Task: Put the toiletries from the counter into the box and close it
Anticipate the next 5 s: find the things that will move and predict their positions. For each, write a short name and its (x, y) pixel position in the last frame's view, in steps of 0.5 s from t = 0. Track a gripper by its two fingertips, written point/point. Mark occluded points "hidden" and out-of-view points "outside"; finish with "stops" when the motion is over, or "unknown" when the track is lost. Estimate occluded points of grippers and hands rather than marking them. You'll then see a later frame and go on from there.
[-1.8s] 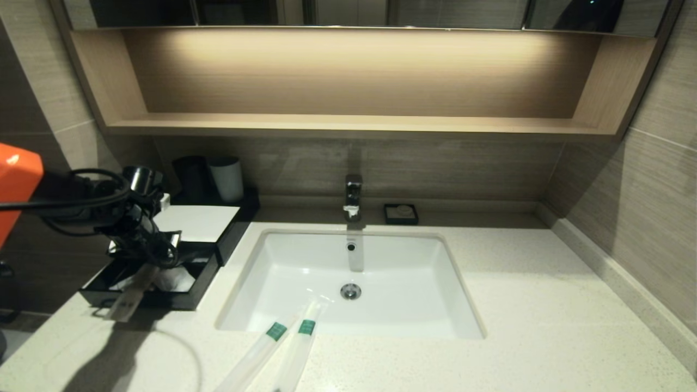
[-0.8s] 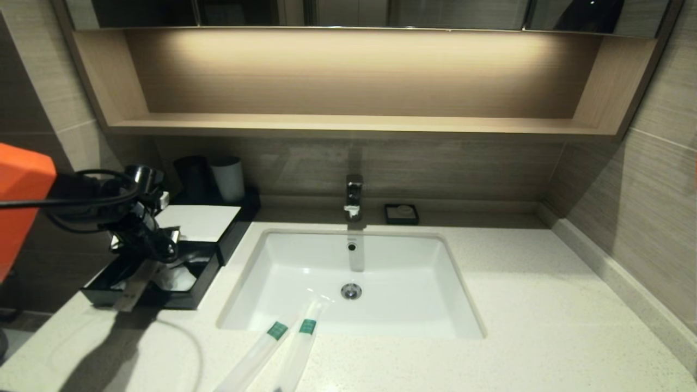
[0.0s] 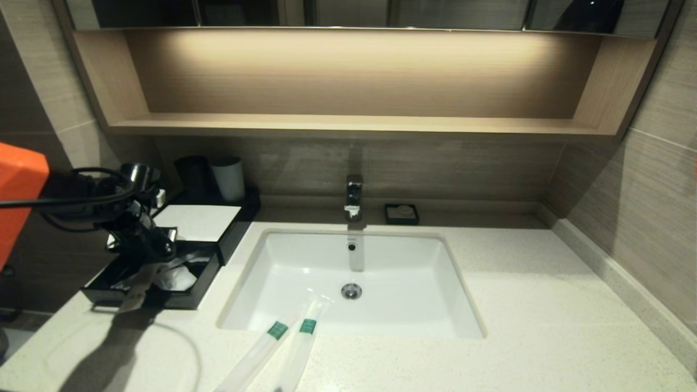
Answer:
robot's left gripper: (145, 248)/(168, 249) (131, 242)/(167, 244) (106, 234)/(161, 236) (110, 250)/(138, 250) (120, 280)/(122, 280) (117, 311)/(119, 311) (117, 323)/(118, 323) (130, 312)/(132, 311) (134, 301)/(135, 301) (137, 293)/(138, 293) (139, 285)/(140, 285)

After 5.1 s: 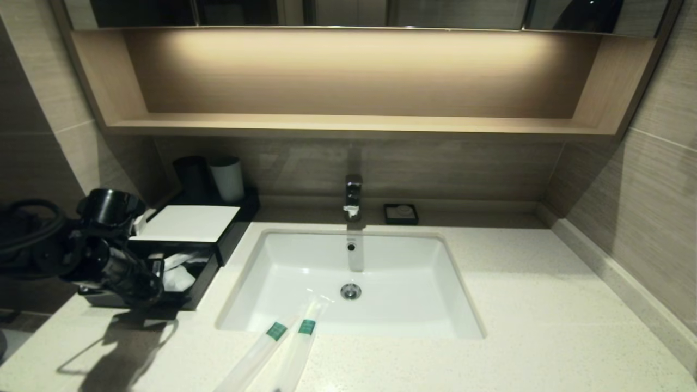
robot's left gripper: (139, 284)/(141, 284) (139, 272)/(140, 272) (144, 260)/(146, 260) (181, 295)/(183, 295) (184, 357)/(185, 358) outside outside outside (203, 383)/(204, 384) (213, 374)/(215, 375) (219, 371)/(221, 372)

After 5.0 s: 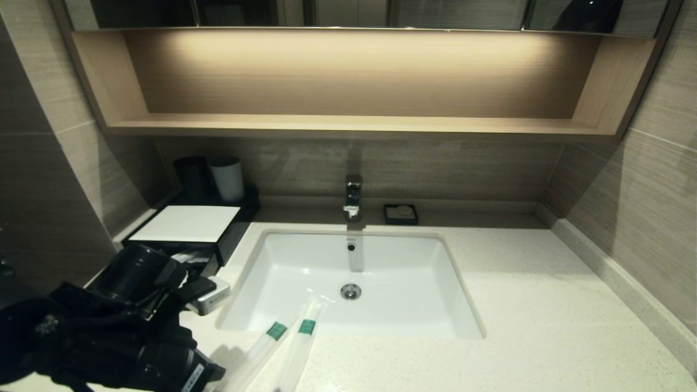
robot's left gripper: (219, 371)/(221, 372) (219, 362)/(220, 363) (219, 364)/(220, 365) (224, 352)/(225, 353) (218, 353)/(219, 354) (211, 372)/(212, 373) (215, 380)/(216, 381) (214, 382)/(215, 383) (207, 370)/outside (204, 365)/outside (198, 358)/outside

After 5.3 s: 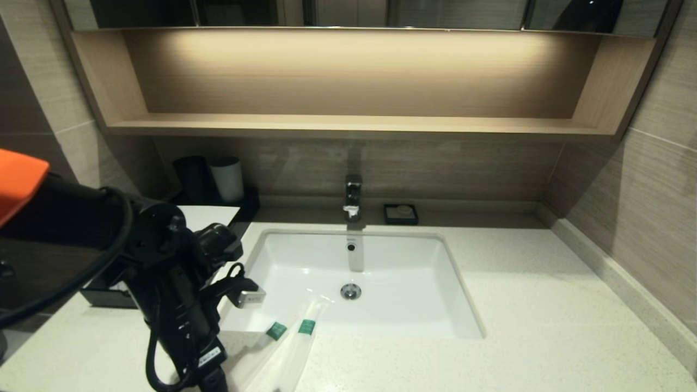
robot's left gripper: (199, 356)/outside (203, 353)/outside (203, 350)/outside (205, 350)/outside (209, 348)/outside (208, 346)/outside stops

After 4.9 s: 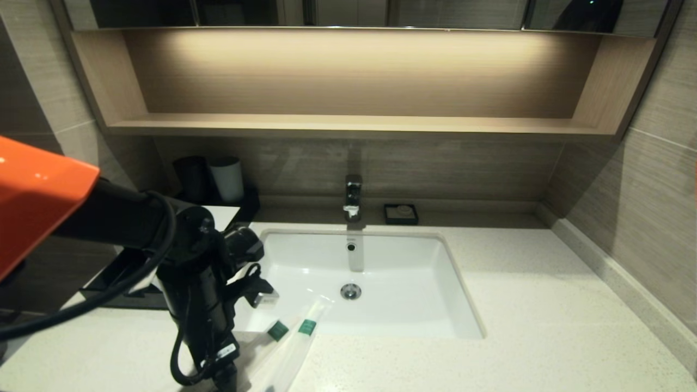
wrapped toothbrush with green label: (254, 356) (254, 356) (254, 356) (253, 354) (250, 349) (246, 341) (243, 332) (221, 309) (170, 270) (128, 258) (107, 267)
robot's left gripper: (207, 343)/outside (207, 342)/outside (207, 342)/outside (207, 343)/outside (213, 357)/(221, 376) (216, 365)/(217, 367) (215, 355)/(216, 357) (199, 335)/(200, 336) (142, 292)/(143, 293) (105, 281)/(106, 282) (84, 290)/(86, 290)

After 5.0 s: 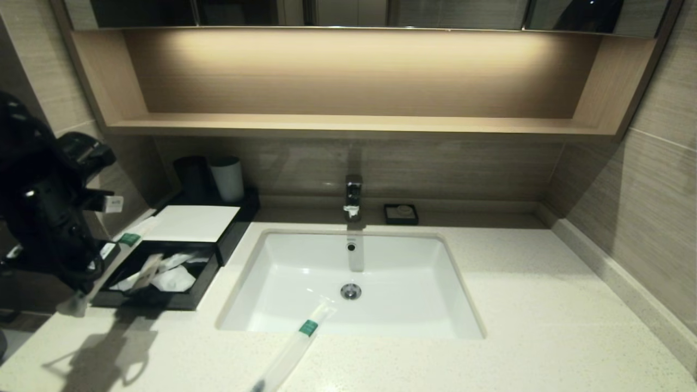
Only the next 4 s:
wrapped toothbrush with green label: (107, 267) (102, 275) (100, 283) (100, 293) (106, 295) (114, 288) (123, 281) (133, 277) (143, 274)
robot's left gripper: (84, 290)/(86, 290) (78, 296)/(80, 297) (73, 304)/(75, 305) (73, 313)/(75, 313) (81, 314)/(82, 315) (91, 304)/(93, 304) (104, 295)/(105, 295) (114, 289)/(115, 290) (124, 285)/(126, 285)

